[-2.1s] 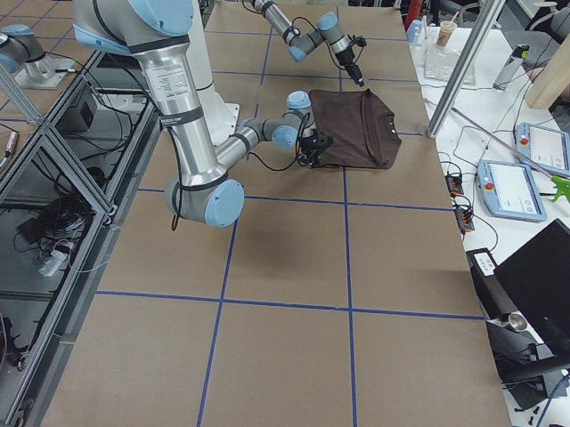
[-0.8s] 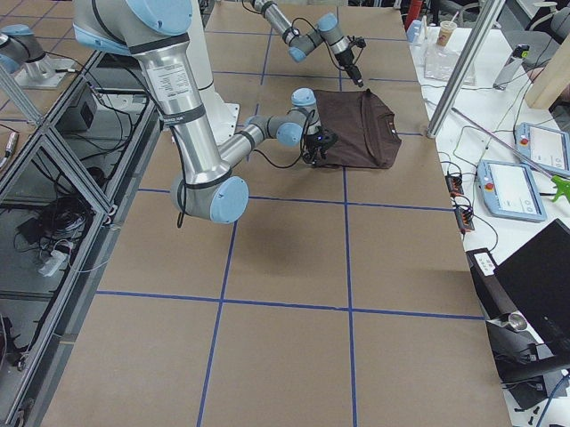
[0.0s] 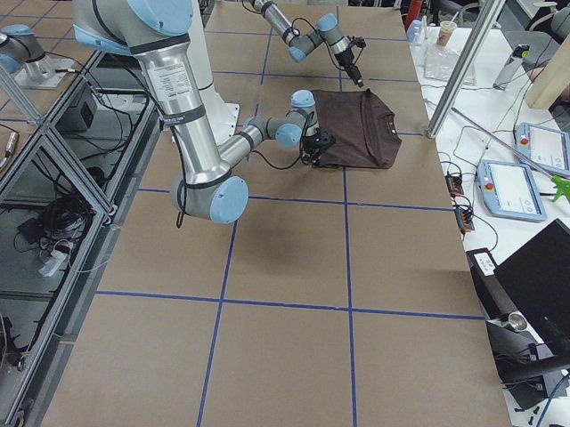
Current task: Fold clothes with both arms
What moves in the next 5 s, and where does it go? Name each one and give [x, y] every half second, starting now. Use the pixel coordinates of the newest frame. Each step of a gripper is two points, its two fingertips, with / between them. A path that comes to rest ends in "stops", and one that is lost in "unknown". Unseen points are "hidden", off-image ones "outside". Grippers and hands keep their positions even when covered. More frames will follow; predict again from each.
dark brown shirt: [353, 130] [353, 130] [353, 130] [353, 130] [353, 130] [353, 130] [353, 130] [352, 131] [350, 133] [327, 139] [307, 143]
robot's left gripper: [357, 85]/[361, 87] [358, 85]/[362, 87] [357, 85]/[361, 87] [357, 85]/[361, 87] [357, 85]/[361, 87] [357, 85]/[361, 88] [357, 86]/[361, 88] [356, 86]/[360, 88] [355, 86]/[360, 88] [355, 84]/[359, 86] [339, 79]/[343, 79]
robot's right gripper: [317, 164]/[315, 165] [315, 161]/[315, 161] [319, 160]/[313, 164] [320, 160]/[311, 167] [319, 163]/[312, 169] [318, 163]/[312, 169] [317, 162]/[313, 167] [317, 167]/[317, 167] [313, 153]/[313, 153] [275, 141]/[275, 142] [226, 139]/[224, 141]

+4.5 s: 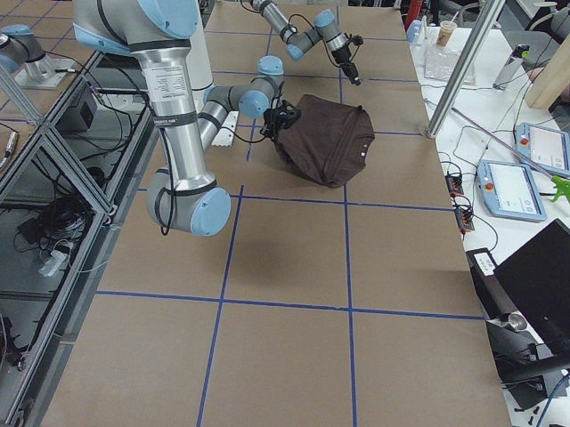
dark brown shirt: [325, 140] [305, 144] [286, 148] [286, 148] [286, 148] [286, 148] [295, 141] [310, 133] [332, 125] stops
robot's left gripper: [354, 84]/[358, 85] [337, 79]/[341, 78] [306, 83]/[311, 84] [286, 97]/[291, 101] [283, 101]/[288, 106] [287, 104]/[290, 107] [304, 97]/[304, 97] [347, 90]/[348, 90] [375, 91]/[377, 93] [352, 75]/[357, 77] [348, 71]/[353, 73]
robot's right gripper: [270, 141]/[269, 141] [224, 139]/[221, 141] [241, 133]/[228, 142] [281, 126]/[265, 138] [292, 127]/[276, 140] [293, 129]/[277, 141] [294, 132]/[278, 144] [295, 132]/[279, 145] [298, 126]/[284, 139] [288, 123]/[279, 137] [285, 128]/[281, 141]

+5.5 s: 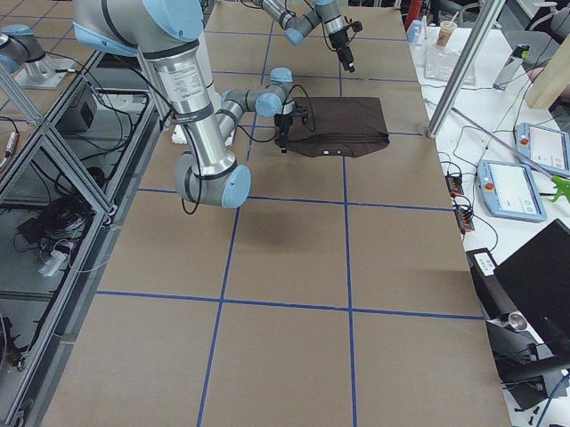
robot's left gripper: [348, 71]/[352, 73] [347, 72]/[353, 73] [347, 72]/[353, 73] [347, 72]/[353, 73] [347, 72]/[353, 73] [347, 72]/[353, 73] [347, 72]/[353, 73] [347, 72]/[353, 73] [326, 82]/[333, 82] [290, 92]/[297, 95] [276, 96]/[283, 100]
robot's right gripper: [285, 141]/[284, 153] [283, 143]/[280, 156] [286, 133]/[275, 145] [288, 134]/[276, 142] [288, 136]/[276, 144] [287, 137]/[275, 145] [283, 140]/[279, 142] [280, 139]/[280, 139] [278, 135]/[278, 135] stops

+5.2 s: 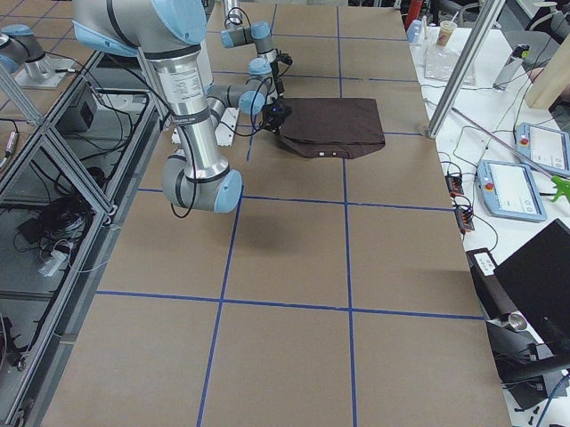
dark brown shirt: [329, 127] [329, 127] [326, 128] [319, 129] [314, 129] [312, 129] [318, 129] [323, 130] [327, 130] stops
robot's left gripper: [275, 97]/[281, 101] [276, 99]/[280, 102] [278, 101]/[278, 101] [272, 98]/[272, 98] [259, 94]/[259, 94] [275, 84]/[275, 85] [300, 82]/[300, 82] [319, 86]/[319, 87] [348, 94]/[349, 95] [356, 81]/[361, 87] [349, 85]/[354, 88]
robot's right gripper: [277, 134]/[277, 135] [277, 134]/[277, 134] [277, 134]/[277, 134] [268, 132]/[268, 132] [257, 127]/[257, 127] [277, 122]/[276, 122] [303, 121]/[302, 121] [320, 126]/[320, 126] [350, 135]/[349, 137] [378, 130]/[365, 143] [375, 129]/[361, 144]

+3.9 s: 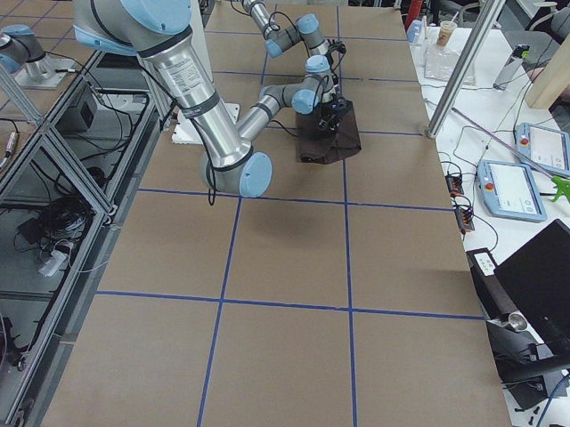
robot's left gripper: [340, 93]/[341, 93] [356, 84]/[361, 89] [351, 82]/[356, 86] [342, 93]/[345, 96] [333, 102]/[333, 102] [343, 100]/[343, 100] [368, 92]/[368, 92] [378, 60]/[378, 60] [378, 8]/[375, 12] outside [329, 2]/[325, 8]
robot's right gripper: [339, 134]/[339, 134] [373, 133]/[364, 142] [376, 127]/[362, 142] [374, 136]/[361, 151] [373, 140]/[360, 155] [372, 143]/[359, 158] [371, 145]/[358, 160] [376, 169]/[365, 187] [390, 215]/[385, 239] [367, 259]/[369, 288] [343, 277]/[349, 307]

